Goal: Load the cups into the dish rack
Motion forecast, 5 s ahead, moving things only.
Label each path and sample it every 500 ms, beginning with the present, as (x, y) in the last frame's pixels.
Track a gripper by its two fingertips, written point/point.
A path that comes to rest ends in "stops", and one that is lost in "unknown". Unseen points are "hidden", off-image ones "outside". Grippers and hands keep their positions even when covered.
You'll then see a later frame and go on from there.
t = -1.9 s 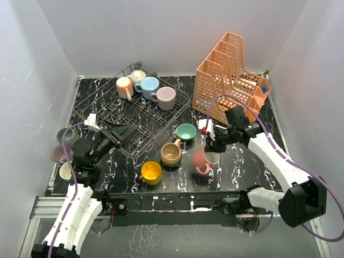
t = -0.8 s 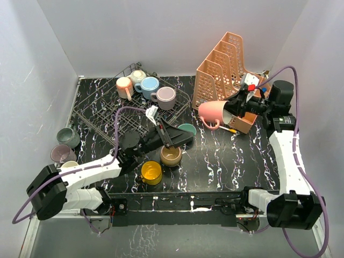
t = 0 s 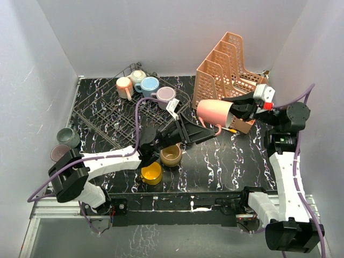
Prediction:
pink mug: (214, 114) (215, 118) (216, 119) (212, 121) (205, 121) (194, 121) (183, 121) (174, 114) (159, 101) (150, 97) hidden
robot's left gripper: (217, 134)/(215, 132) (222, 132)/(221, 131) (222, 134)/(221, 134) (219, 136)/(219, 136) (212, 136)/(212, 136) (202, 135)/(202, 135) (188, 135)/(190, 135) (175, 127)/(177, 128) (158, 114)/(160, 114) (147, 109)/(148, 108) (145, 102)/(147, 101)
robot's right gripper: (220, 102)/(221, 99) (220, 106)/(221, 103) (221, 107)/(222, 105) (219, 115)/(223, 106) (218, 120)/(224, 107) (218, 125)/(226, 108) (218, 119)/(227, 104) (215, 131)/(222, 120) (216, 138)/(223, 128) (218, 138)/(225, 126) (218, 137)/(226, 126)

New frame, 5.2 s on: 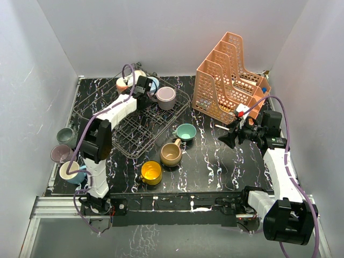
robot's left gripper: (143, 106)/(145, 105) (141, 105)/(143, 104) (140, 107)/(141, 107) (137, 106)/(143, 103) (133, 102)/(140, 97) (132, 111)/(141, 106) (134, 129)/(141, 124) (145, 136)/(152, 131) (160, 146)/(172, 148) (159, 147)/(166, 149) (162, 147)/(163, 148)
robot's right gripper: (218, 137)/(226, 126) (219, 137)/(227, 126) (219, 137)/(227, 126) (219, 137)/(227, 126) (219, 137)/(227, 126) (219, 138)/(227, 127) (216, 142)/(223, 131) (214, 148)/(219, 135) stops

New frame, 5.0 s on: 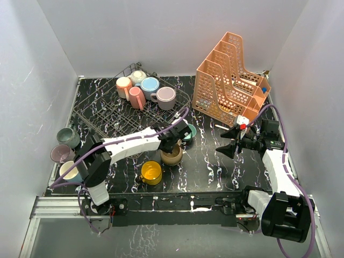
round tan mug: (171, 154) (181, 161) (186, 161) (190, 158) (190, 158) (190, 158) (190, 158) (190, 158) (190, 158) (198, 147) (211, 125)
robot's left gripper: (162, 147)/(163, 147) (175, 150)/(176, 151) (188, 148)/(188, 149) (191, 143)/(191, 149) (172, 131)/(185, 144) (145, 127)/(161, 128) (144, 132)/(158, 130) (138, 137)/(149, 133) (139, 138)/(150, 133) (147, 133)/(156, 131) (168, 126)/(173, 125)
robot's right gripper: (216, 148)/(220, 135) (216, 148)/(220, 135) (216, 148)/(222, 135) (217, 147)/(223, 134) (216, 149)/(221, 135) (213, 150)/(215, 131) (191, 148)/(185, 129) (186, 153)/(180, 142) (183, 149)/(183, 148) (191, 138)/(191, 136) (218, 112)/(219, 111)

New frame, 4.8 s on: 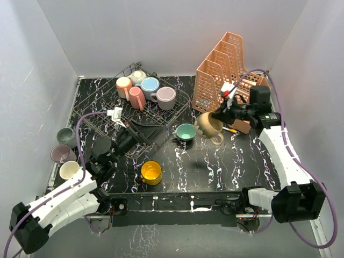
round tan mug: (209, 126) (216, 124) (217, 119) (218, 117) (218, 118) (220, 117) (222, 117) (221, 117) (213, 117) (190, 111) (170, 106)
robot's left gripper: (161, 125)/(166, 126) (181, 135)/(187, 134) (197, 143)/(203, 145) (206, 141)/(212, 141) (214, 135)/(223, 132) (219, 134)/(225, 131) (224, 130)/(225, 129) (222, 130)/(223, 129) (215, 130)/(216, 129) (197, 125)/(198, 124) (166, 119)/(168, 117)
robot's right gripper: (211, 115)/(212, 114) (222, 116)/(223, 116) (221, 114)/(222, 114) (221, 117)/(221, 117) (221, 118)/(221, 118) (221, 118)/(222, 118) (223, 117)/(223, 117) (223, 116)/(224, 117) (220, 119)/(223, 119) (219, 123)/(223, 120) (217, 137)/(222, 130)

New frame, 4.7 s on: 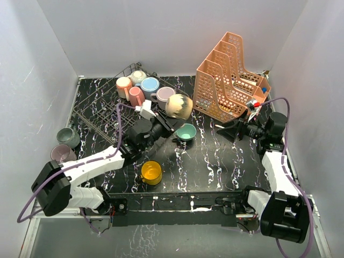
round tan mug: (179, 108) (163, 104) (152, 102) (150, 102) (150, 105) hidden hidden hidden hidden (150, 106) (150, 106)
robot's left gripper: (183, 121)/(184, 119) (157, 115)/(158, 113) (154, 115)/(156, 113) (153, 112)/(156, 111) (153, 115)/(155, 114) (152, 117)/(154, 116) (153, 116)/(155, 115) (154, 117)/(160, 114) (155, 115)/(163, 111) (158, 117)/(165, 112) (152, 125)/(159, 120)
robot's right gripper: (217, 130)/(222, 124) (218, 137)/(224, 129) (219, 136)/(227, 128) stops

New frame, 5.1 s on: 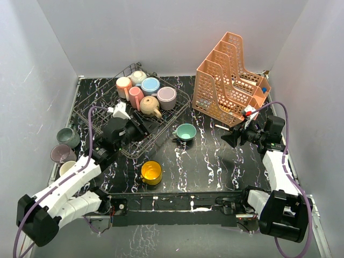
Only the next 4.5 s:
yellow mug: (151, 173) (151, 173) (151, 173) (151, 173) (151, 173) (151, 173) (152, 173) (159, 172) (178, 156) (189, 134)
robot's left gripper: (151, 128)/(158, 124) (150, 139)/(156, 135) (152, 149)/(159, 145) (156, 156)/(165, 153) (163, 166)/(177, 169) (156, 170)/(164, 172) (160, 172)/(165, 173) (166, 172)/(167, 172) (185, 157)/(186, 157) (194, 129)/(194, 128)

